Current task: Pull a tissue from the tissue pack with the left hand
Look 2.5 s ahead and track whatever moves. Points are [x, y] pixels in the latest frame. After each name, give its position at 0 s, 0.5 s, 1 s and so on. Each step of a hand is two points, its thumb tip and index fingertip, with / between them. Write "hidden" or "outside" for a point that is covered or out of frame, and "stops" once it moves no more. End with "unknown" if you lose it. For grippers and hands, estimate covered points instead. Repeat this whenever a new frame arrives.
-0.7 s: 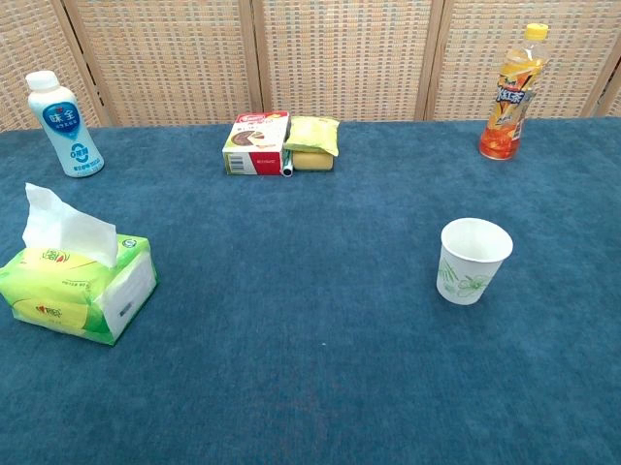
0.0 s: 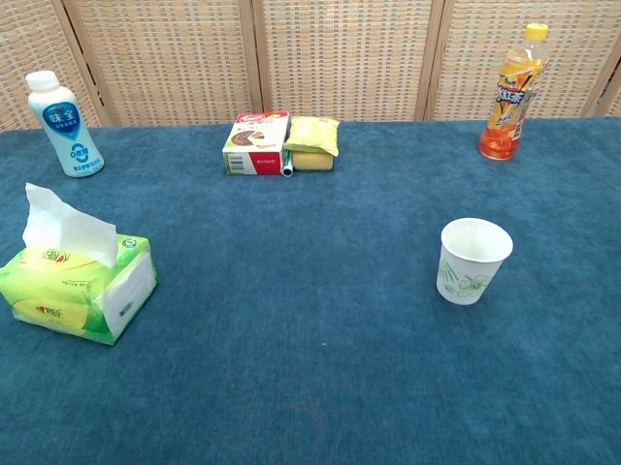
white tissue: [69, 232] [69, 232] [71, 216] [102, 147] [181, 98] [234, 216]
left robot hand: outside [59, 238]/[130, 147] [82, 202]/[71, 189] [105, 100]/[78, 99] [171, 58]/[163, 50] [213, 222]/[237, 181]

